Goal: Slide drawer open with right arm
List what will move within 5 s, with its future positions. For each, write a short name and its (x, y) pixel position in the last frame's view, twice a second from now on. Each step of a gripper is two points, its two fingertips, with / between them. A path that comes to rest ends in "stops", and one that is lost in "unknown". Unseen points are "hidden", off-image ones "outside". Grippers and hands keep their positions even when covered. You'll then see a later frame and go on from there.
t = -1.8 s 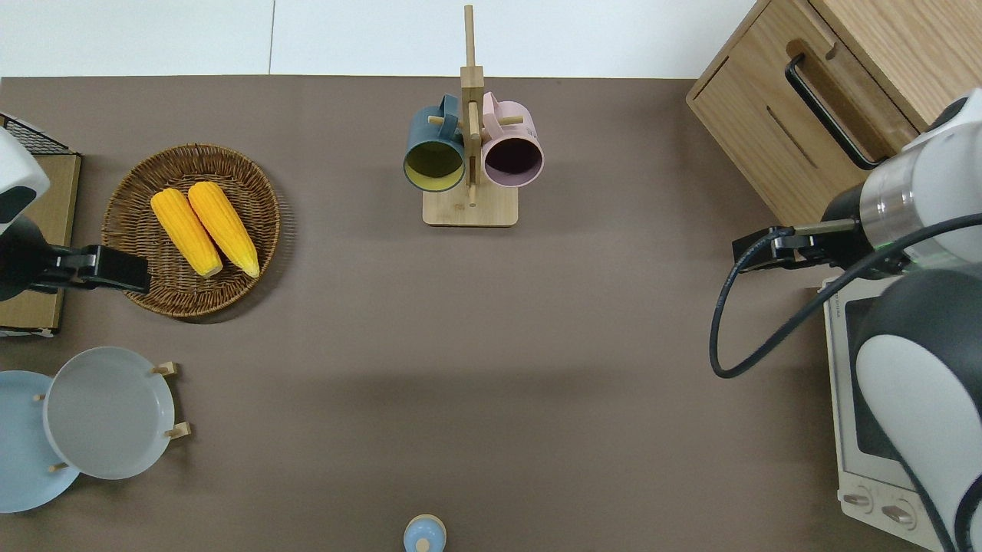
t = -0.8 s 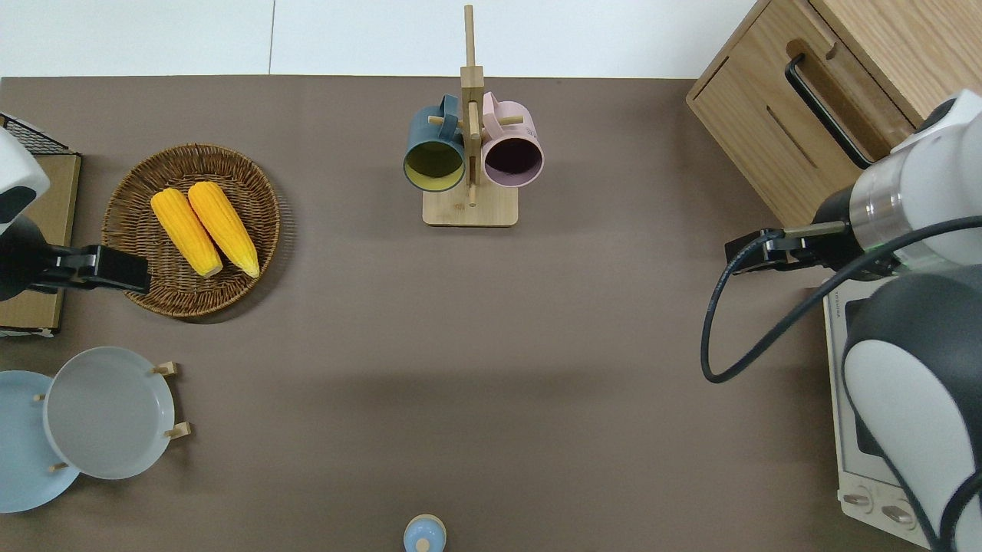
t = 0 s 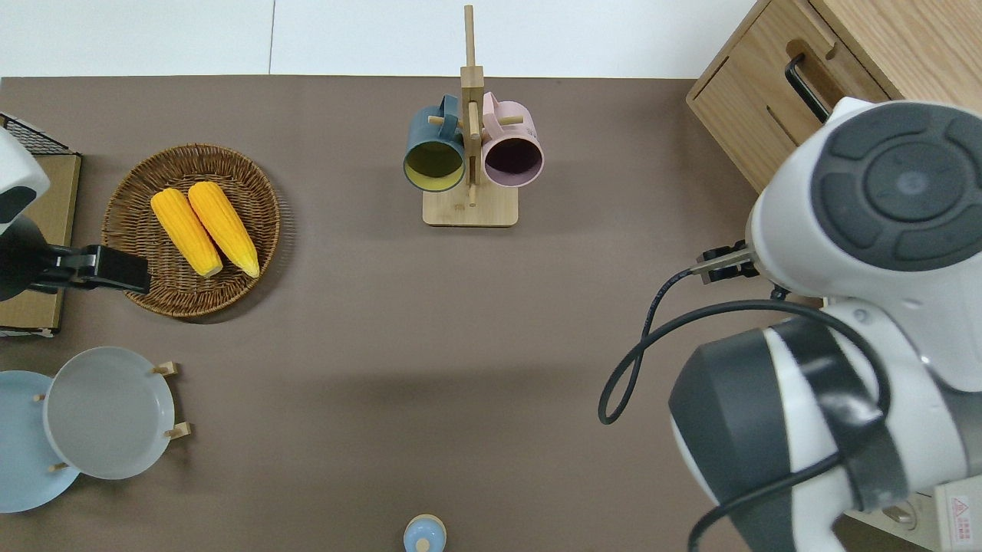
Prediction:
wooden drawer with black handle: (936, 48) (936, 48) (936, 48) (936, 48) (936, 48) (936, 48) (936, 48) (935, 48) (917, 59) (898, 71) (853, 102)
small green packet: hidden hidden hidden hidden hidden hidden hidden hidden hidden (850, 127) (807, 160)
robot's right gripper: (831, 240)/(738, 264) (833, 211)/(745, 247) (813, 183)/(740, 224) (813, 139)/(754, 180) (830, 119)/(780, 155) (848, 104)/(799, 138) (865, 87)/(819, 121) (846, 97)/(834, 106) (839, 100)/(831, 107) (802, 126)/(794, 132) (754, 158)/(747, 163)

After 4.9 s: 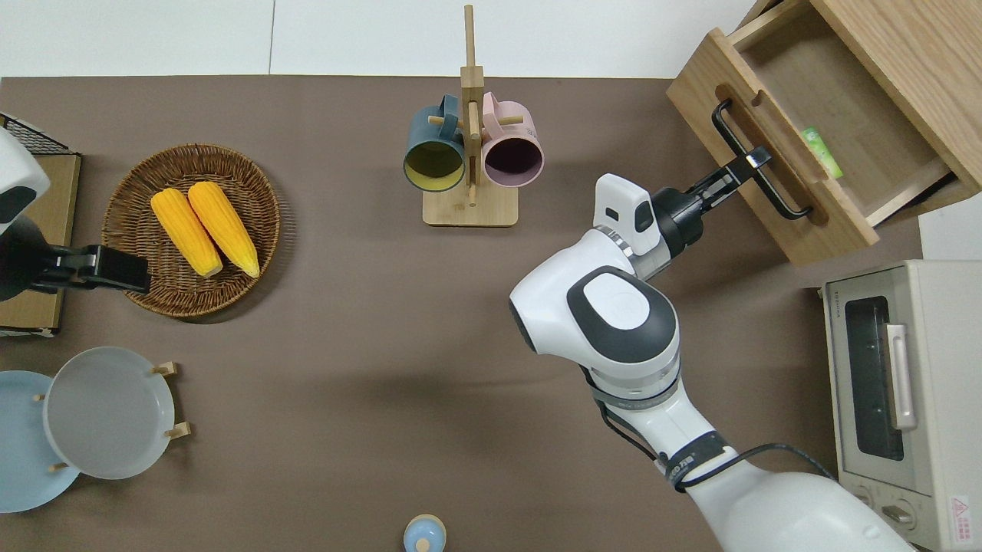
wooden drawer with black handle: (864, 95) (823, 122) (796, 140) (784, 149) (779, 153) stops
small green packet: (818, 153) (778, 179) (751, 197) (738, 207) (733, 212) stops
robot's right gripper: (767, 150)/(759, 155) (724, 178)/(718, 182) (692, 199)/(686, 203) (676, 209)/(671, 213) (670, 212)/(665, 216) (667, 207)/(651, 222) (660, 207)/(637, 231) (630, 219)/(604, 242) (620, 240)/(572, 263) (654, 251)/(582, 267) (727, 263)/(636, 267)

